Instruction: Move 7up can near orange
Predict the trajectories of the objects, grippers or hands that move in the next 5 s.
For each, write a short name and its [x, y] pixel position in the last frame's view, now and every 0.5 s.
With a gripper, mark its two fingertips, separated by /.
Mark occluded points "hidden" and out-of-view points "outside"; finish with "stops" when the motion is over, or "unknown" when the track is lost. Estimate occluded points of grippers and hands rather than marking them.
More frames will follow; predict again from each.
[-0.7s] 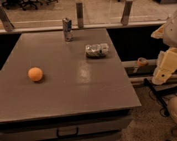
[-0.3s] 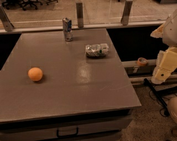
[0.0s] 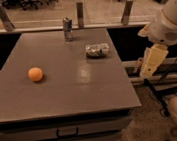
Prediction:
silver and green 7up can: [97, 50] [97, 50] [97, 50] [97, 50] [97, 50] [96, 52] [95, 51] [93, 50] [90, 50] [82, 56] [72, 64]
robot gripper with yellow fingers: [144, 76]/[139, 34] [126, 71]/[121, 35] [115, 66]/[110, 35] [108, 60]/[103, 32] [102, 57]/[96, 35] [98, 58]/[93, 46] [95, 58]/[91, 48] [93, 57]/[89, 47] [90, 57]/[87, 46] [81, 63]/[79, 52] [70, 71]/[70, 60]

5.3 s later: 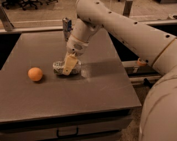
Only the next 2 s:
silver and green 7up can: [67, 67] [60, 70] [57, 71] [56, 72] [56, 72]
robot gripper with yellow fingers: [66, 74]/[65, 63] [59, 77]/[59, 66] [56, 79]/[57, 63] [57, 80]/[58, 58] [63, 77]/[64, 51]

